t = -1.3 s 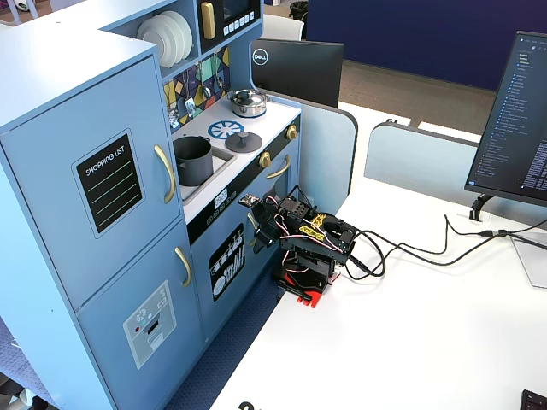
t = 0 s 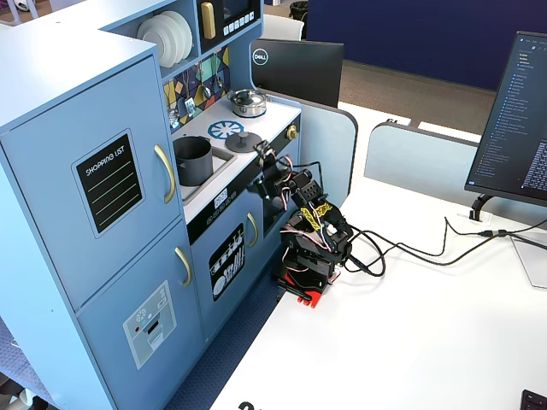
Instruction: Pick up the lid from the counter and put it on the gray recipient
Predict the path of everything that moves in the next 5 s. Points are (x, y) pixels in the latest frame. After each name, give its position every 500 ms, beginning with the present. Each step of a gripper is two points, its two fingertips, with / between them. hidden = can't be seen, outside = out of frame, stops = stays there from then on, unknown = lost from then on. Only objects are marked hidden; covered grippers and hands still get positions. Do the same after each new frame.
gray pot lid: (244, 142) (244, 142) (244, 142) (244, 142) (244, 142) (245, 141) (241, 131) (238, 122) (217, 125) (201, 137) (191, 143)
black robot gripper: (249, 191)/(247, 188) (243, 162)/(242, 158) (238, 143)/(238, 138) (232, 140)/(238, 134) (230, 142)/(242, 134) (239, 139)/(244, 135) (235, 130)/(240, 125) (232, 120)/(236, 116) (212, 124)/(216, 119) (196, 134)/(199, 129) (185, 142)/(189, 136)

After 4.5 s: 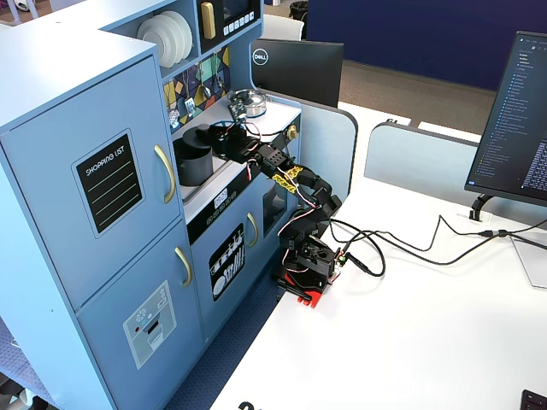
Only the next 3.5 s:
gray pot lid: (201, 137) (191, 143) stops
black robot gripper: (196, 134)/(199, 129) (185, 142)/(189, 136) (181, 144)/(185, 139) (178, 149)/(185, 136) (206, 167)/(213, 156) (232, 192)/(236, 185) (246, 241)/(244, 238) (256, 251)/(254, 249)

